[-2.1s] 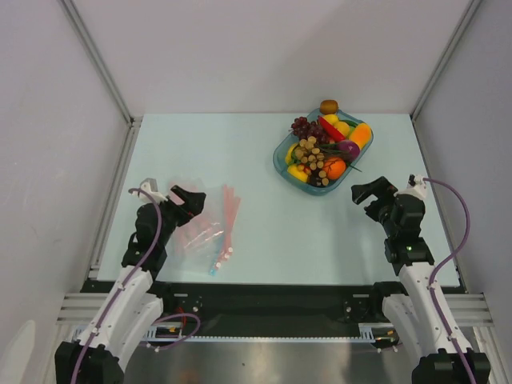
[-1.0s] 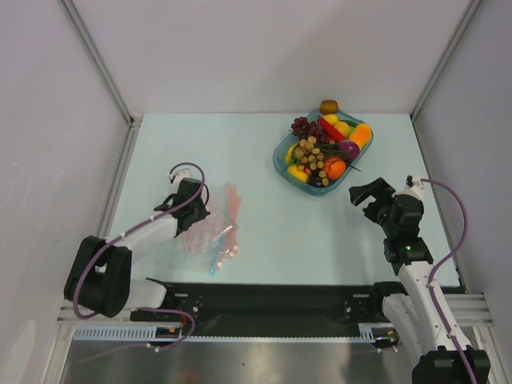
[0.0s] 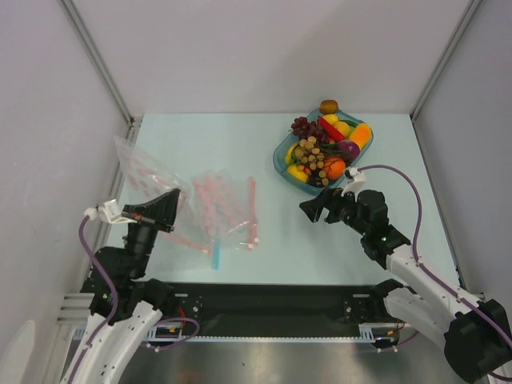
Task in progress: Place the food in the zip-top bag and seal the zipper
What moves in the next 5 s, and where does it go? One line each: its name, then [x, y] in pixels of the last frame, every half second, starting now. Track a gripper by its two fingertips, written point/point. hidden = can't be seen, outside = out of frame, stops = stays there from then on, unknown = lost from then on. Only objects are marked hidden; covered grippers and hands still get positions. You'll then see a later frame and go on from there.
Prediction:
clear zip-top bag with pink zipper: [162, 194] [240, 194] [274, 201] [272, 221] [270, 224] [270, 224] [270, 224] [267, 221] [259, 214] [253, 207] [259, 208]
robot's left gripper: [179, 187]/[179, 187] [250, 194]/[250, 194] [276, 195]/[276, 195] [207, 201]/[229, 194] [246, 201]/[271, 208] [282, 221]/[302, 235] [296, 229]/[308, 239] [296, 232]/[296, 232] [281, 216]/[281, 216] [276, 209]/[276, 209] [283, 213]/[283, 213]
robot's right gripper: [301, 204]/[320, 201] [313, 193]/[334, 191] [321, 191]/[344, 191] [321, 192]/[343, 193] [324, 195]/[345, 200] [363, 188]/[379, 201] [367, 190]/[383, 203] [367, 191]/[382, 203] [337, 197]/[345, 201] [289, 211]/[301, 209] [289, 211]/[294, 210]

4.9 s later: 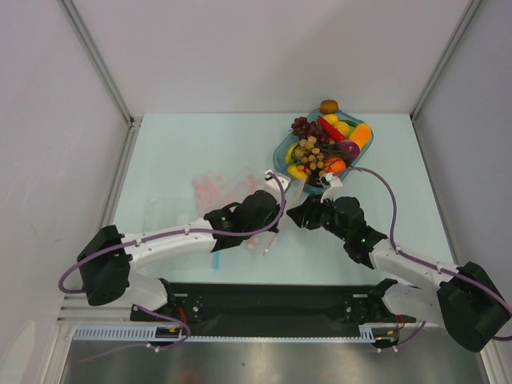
clear zip-top bag with pink zipper: [259, 208] [261, 208] [259, 208] [254, 203] [249, 197] [245, 196] stops
robot's left gripper: [282, 213]/[282, 213] [279, 212]/[279, 212] [277, 215]/[277, 215] [252, 200]/[252, 200] [247, 188]/[247, 188] [252, 196]/[252, 196] [256, 197]/[256, 197] [253, 196]/[253, 196] stops
robot's right gripper: [287, 211]/[295, 209] [290, 210]/[290, 210] [289, 211]/[289, 211] [307, 202]/[313, 202] [295, 202]/[315, 200] [325, 187]/[345, 193] [348, 167]/[363, 182] [342, 155]/[354, 170] [342, 140]/[352, 154] [340, 148]/[342, 151] [331, 139]/[331, 139]

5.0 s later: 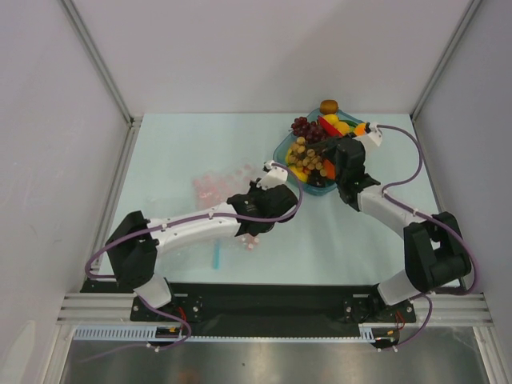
clear zip-top bag with pink zipper: [243, 198] [240, 196] [237, 195] [234, 194] [234, 194] [232, 194] [230, 193] [230, 194] [239, 199] [257, 208] [262, 210]
cherry tomato sprig with leaves: [302, 166] [290, 169] [286, 225] [284, 230] [284, 230] [284, 230] [284, 230] [281, 229] [286, 221] stops
tan longan bunch: [309, 157] [309, 152] [310, 154] [307, 159] [305, 166] stops
green onion: [319, 152] [314, 154] [319, 162] [316, 162] [312, 159] stops
robot's left gripper: [251, 196]/[251, 196] [249, 198]/[249, 198] [246, 198]/[246, 198] [246, 198]/[246, 198] [246, 198]/[246, 198] [244, 195]/[244, 195] [240, 195]/[240, 195] [242, 195]/[242, 195] [258, 202]/[258, 202] [274, 213]/[274, 213] [277, 211]/[277, 211]
robot's right gripper: [331, 139]/[331, 139] [332, 130]/[332, 130] [336, 134]/[336, 134] [327, 135]/[328, 135] [317, 137]/[335, 149] [299, 194]/[323, 195] [277, 224]/[298, 217] [282, 220]/[282, 220] [293, 211]/[293, 211] [291, 211]/[291, 211] [289, 210]/[289, 210]

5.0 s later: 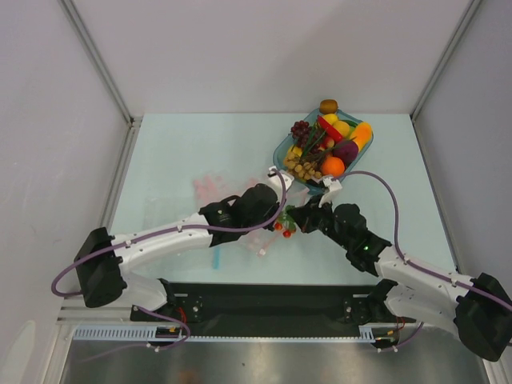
clear zip-top bag with pink zipper: [262, 210] [266, 211] [264, 208] [256, 206] [250, 206] [255, 209] [263, 214] [264, 216] [259, 213] [240, 204] [232, 198]
cherry tomato sprig with leaves: [285, 222] [295, 221] [298, 218] [299, 214] [293, 214] [289, 219] [288, 220] [286, 221] [274, 225] hidden hidden
robot's left gripper: [278, 212]/[278, 212] [285, 222]/[285, 222] [279, 216]/[279, 216] [266, 206]/[266, 206] [262, 208]/[262, 208] [273, 215]/[273, 215] [285, 222]/[285, 222] [278, 215]/[278, 215] [274, 218]/[274, 218] [239, 199]/[239, 199] [222, 191]/[222, 191]
robot's right gripper: [289, 210]/[289, 210] [293, 205]/[293, 205] [299, 203]/[299, 203] [303, 203]/[303, 203] [298, 205]/[298, 205] [300, 210]/[300, 210] [294, 209]/[294, 209] [293, 204]/[293, 204] [281, 209]/[295, 204] [294, 199]/[310, 195] [331, 187]/[345, 191]

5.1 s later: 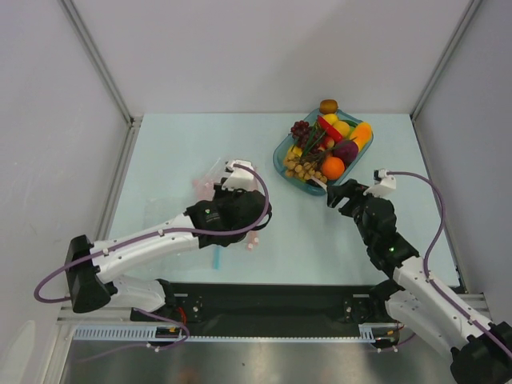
clear zip-top bag with pink zipper: [230, 197] [231, 200] [234, 203] [235, 205] [236, 205] [239, 206] [245, 209] [252, 211] [256, 211] stops
tan longan bunch: [305, 167] [306, 167] [307, 167] [306, 155] [304, 167] [293, 210] [284, 225] [287, 223] [291, 219] [293, 218] [290, 220]
robot's left gripper: [221, 192]/[221, 192] [231, 195]/[231, 195] [235, 194]/[235, 194] [236, 195]/[236, 195] [238, 195]/[238, 195] [242, 198]/[242, 198] [254, 202]/[254, 202] [268, 212]/[268, 212] stops
robot's right gripper: [329, 186]/[349, 192] [314, 168]/[336, 175] [313, 152]/[321, 154] [319, 135]/[319, 135] [321, 147]/[321, 147] [307, 196]/[307, 196] [291, 209]/[291, 209] [293, 199]/[293, 199] [297, 192]/[297, 192] [289, 197]/[289, 197] [290, 198]/[290, 198]

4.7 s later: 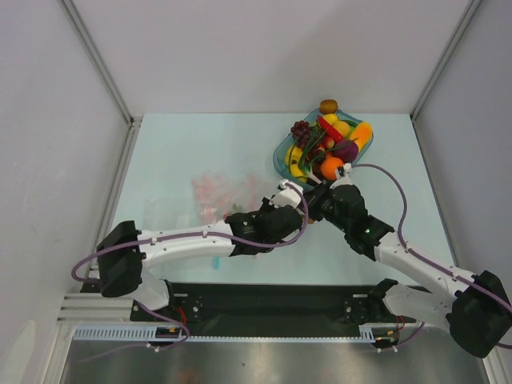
clear zip-top bag with pink zipper: [258, 210] [258, 211] [255, 210] [260, 210] [264, 209] [264, 208] [259, 206] [251, 204] [229, 198] [232, 197] [236, 199]
tan longan bunch: [294, 218] [287, 222] [275, 225] [273, 224] [273, 220] [273, 216] [270, 213] [264, 209] [230, 200] hidden hidden
robot's left gripper: [270, 212]/[270, 212] [269, 208]/[269, 208] [270, 205]/[270, 205] [275, 210]/[275, 210] [280, 199]/[280, 199] [286, 198]/[286, 198] [283, 195]/[283, 195] [266, 187]/[266, 187] [226, 173]/[226, 173] [210, 169]/[210, 169] [244, 187]/[244, 187]
robot's right gripper: [290, 198]/[290, 198] [285, 202]/[285, 202] [280, 208]/[280, 208] [291, 202]/[291, 202] [287, 204]/[287, 204] [290, 195]/[290, 195] [284, 195]/[291, 196] [271, 204]/[281, 203] [290, 199]/[304, 194] [315, 187]/[329, 187] [330, 183]/[348, 188]

